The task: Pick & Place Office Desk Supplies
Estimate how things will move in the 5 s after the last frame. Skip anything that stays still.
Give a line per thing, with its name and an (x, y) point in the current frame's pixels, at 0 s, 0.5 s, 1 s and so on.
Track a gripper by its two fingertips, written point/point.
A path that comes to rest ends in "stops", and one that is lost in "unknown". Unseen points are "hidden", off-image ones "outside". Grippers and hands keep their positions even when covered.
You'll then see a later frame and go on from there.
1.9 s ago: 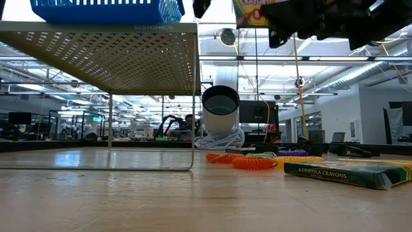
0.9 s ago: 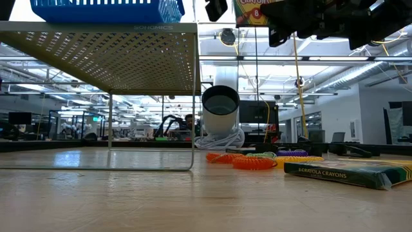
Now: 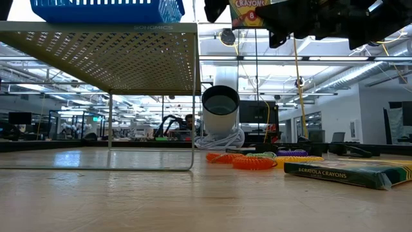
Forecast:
yellow and green crayon box: (247, 3) (244, 2) (227, 2) (188, 10) hidden hidden hidden hidden hidden hidden hidden
robot's left gripper: outside outside outside outside (162, 21)/(163, 20) (163, 32)/(164, 31) (162, 36)/(166, 28) (158, 31)/(166, 19) (158, 14)/(166, 3) (175, 36)/(178, 34) (172, 60)/(173, 60)
robot's right gripper: (257, 11)/(255, 13) (254, 18)/(252, 23) (263, 11)/(258, 19) (268, 6)/(264, 13) (268, 6)/(264, 12) (268, 6)/(264, 12) (268, 8)/(264, 14) (268, 9)/(264, 15) stops

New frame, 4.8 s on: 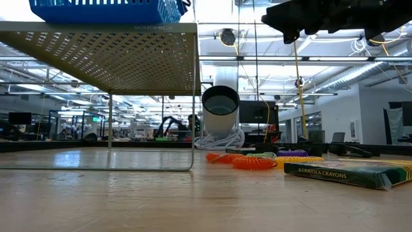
blue plastic basket: (107, 6) (104, 5) (100, 4) (95, 4) (90, 4) (84, 4) (63, 99) (79, 131) (84, 138) stops
blue plastic basket: hidden hidden hidden hidden hidden (127, 23) (127, 23) (127, 23) (125, 16) stops
robot's left gripper: (182, 54)/(182, 53) (166, 64)/(167, 64) (167, 71)/(168, 71) (164, 56)/(165, 56) (165, 56)/(165, 55) (164, 49)/(164, 49) (160, 40)/(160, 40) outside (132, 28)/(121, 12) (109, 34)/(84, 18) outside

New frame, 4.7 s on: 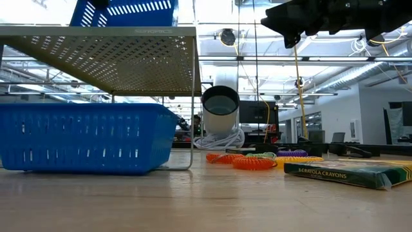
blue plastic basket: (86, 138) (86, 138) (86, 138) (86, 138) (86, 138) (86, 138) (87, 138) (81, 138) (76, 137) (70, 91) (64, 19)
blue plastic basket: (124, 15) (124, 15) (130, 20) (137, 24) (143, 29) stops
robot's left gripper: outside outside outside outside (108, 81)/(79, 82) (106, 82)/(88, 83) (95, 72)/(68, 70) (94, 96)/(61, 105) (78, 115)/(59, 120) (34, 70)/(32, 70) outside

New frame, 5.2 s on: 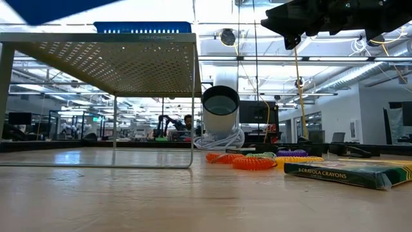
blue plastic basket: (61, 1) (97, 2) (107, 6) (117, 8) (124, 10) stops
robot's left gripper: outside outside outside outside (126, 8)/(122, 3) (125, 9)/outside outside outside outside (140, 16)/(140, 9) (146, 28)/(148, 23)
robot's right gripper: (268, 13)/(264, 20) (268, 13)/(264, 20) (268, 13)/(264, 20) (268, 14)/(264, 21) (268, 14)/(264, 21) (268, 14)/(264, 21) (268, 14)/(264, 21) (268, 14)/(264, 21) (270, 27)/(266, 33) (268, 83)/(271, 90) (243, 114)/(247, 118)

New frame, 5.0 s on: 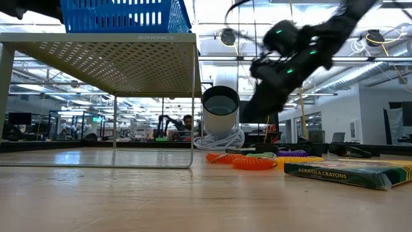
yellow and green crayon box: (248, 151) (256, 151) (278, 152) (295, 153) (293, 153) (291, 153) (298, 153) (291, 153) (282, 153) (287, 153) (294, 154)
purple spiral keychain: (292, 154) (304, 155) (346, 156) (383, 158) (383, 158) (383, 158) (383, 158) (383, 158) (383, 158) (385, 158) (390, 158)
black cable bundle: (303, 150) (304, 150) (320, 151) (341, 152) (341, 152) (341, 152) (341, 152) (341, 152) (341, 152) (344, 152) (350, 152)
robot's right gripper: (243, 114)/(247, 118) (244, 136)/(245, 141) (304, 135)/(301, 141) (288, 119)/(287, 121) (297, 152)/(296, 152) (310, 164)/(310, 164) (289, 130)/(289, 130) (304, 159)/(302, 158) (313, 173)/(313, 173) (299, 140)/(299, 140) (289, 110)/(289, 110)

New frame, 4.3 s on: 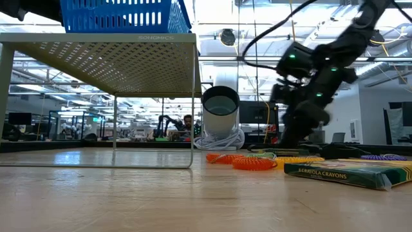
yellow and green crayon box: (285, 153) (291, 154) (298, 154) (305, 155) (283, 153) (288, 153) (288, 153) (288, 153) (289, 152) (294, 151) (300, 149)
purple spiral keychain: (383, 158) (388, 158) (393, 158) (398, 159) stops
black cable bundle: (341, 152) (347, 152) (353, 153) (359, 153) stops
robot's right gripper: (303, 162)/(303, 162) (293, 119)/(293, 119) (287, 114)/(286, 115) (340, 146)/(330, 148) (323, 155)/(318, 152) (295, 130)/(297, 127) (279, 130)/(284, 130) (295, 165)/(299, 155) (321, 176)/(325, 165) (322, 172)/(323, 169) (300, 147)/(300, 147)

